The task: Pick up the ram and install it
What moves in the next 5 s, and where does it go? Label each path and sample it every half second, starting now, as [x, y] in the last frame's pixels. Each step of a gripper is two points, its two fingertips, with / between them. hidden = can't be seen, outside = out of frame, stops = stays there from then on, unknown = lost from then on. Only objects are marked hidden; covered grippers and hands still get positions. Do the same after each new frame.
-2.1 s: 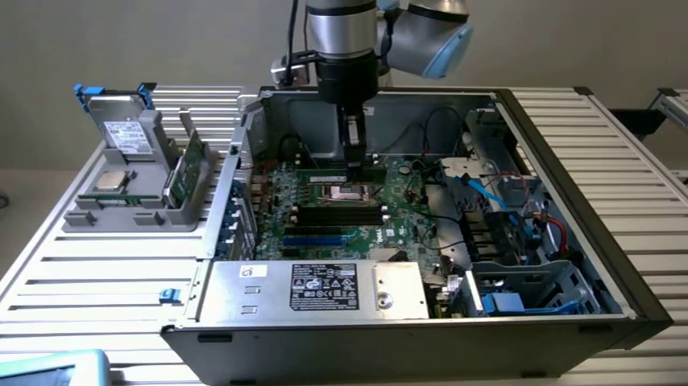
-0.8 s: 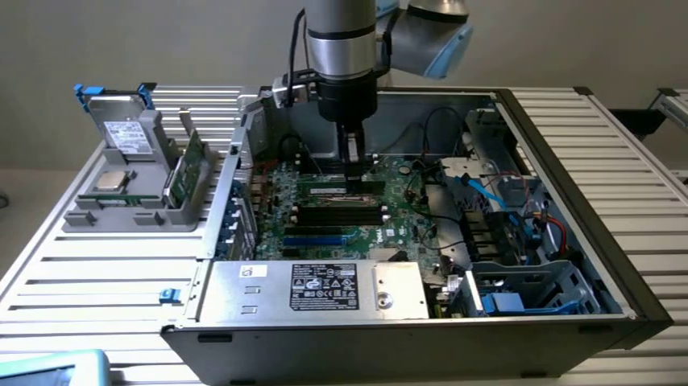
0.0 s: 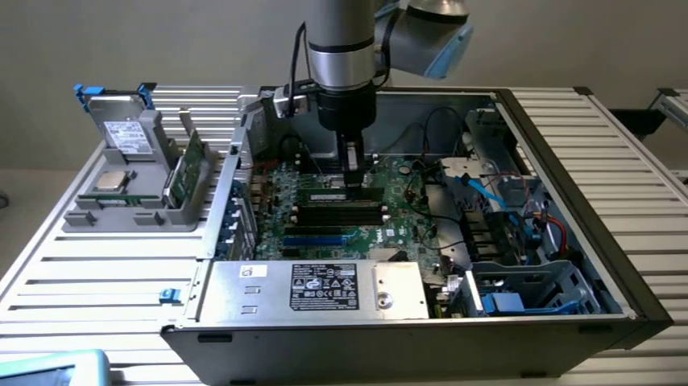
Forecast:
green RAM stick: [341, 195] [341, 198] [341, 200] [341, 201] [341, 203] [341, 205] stops

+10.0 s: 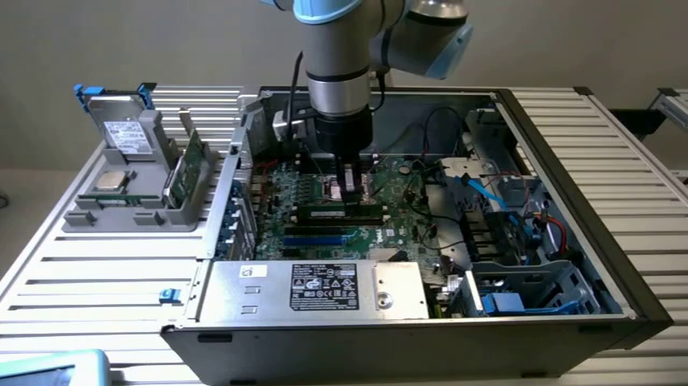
gripper: [353, 210]/[353, 211] [353, 210]/[353, 212] [352, 211]/[353, 212] [352, 210]/[353, 213] [353, 206]/[353, 212] [355, 199]/[356, 205] [357, 196]/[358, 201] stops

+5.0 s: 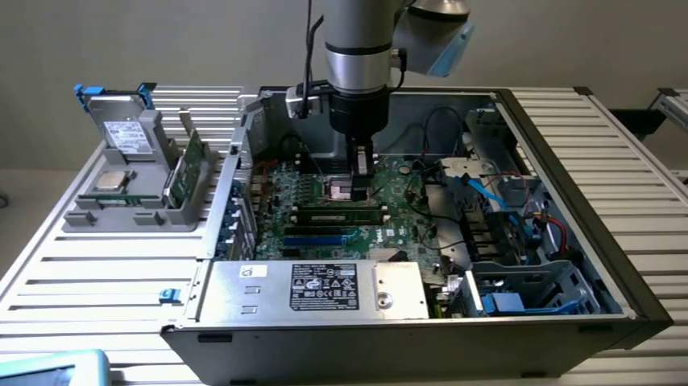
gripper: [359, 197]/[359, 199] [361, 198]/[361, 198] [363, 199]/[363, 199] [361, 200]/[361, 200] [363, 200]/[363, 201] [366, 202]/[366, 203] [366, 204]/[366, 205] stops

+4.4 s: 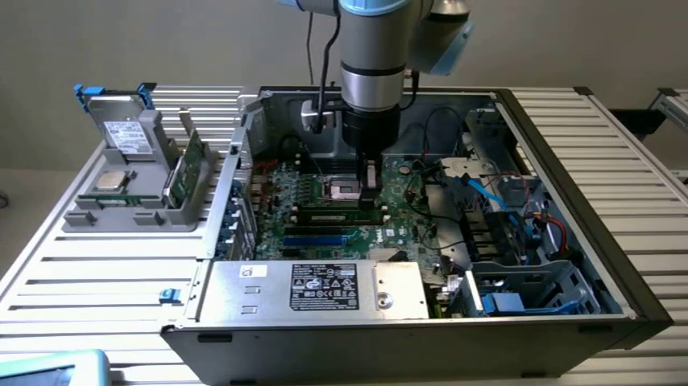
gripper: [367, 207]/[367, 207] [367, 208]/[367, 209] [367, 209]/[367, 210] [366, 209]/[366, 210] [363, 206]/[363, 206] [352, 206]/[352, 206] [343, 206]/[343, 207] [339, 207]/[339, 208] stops

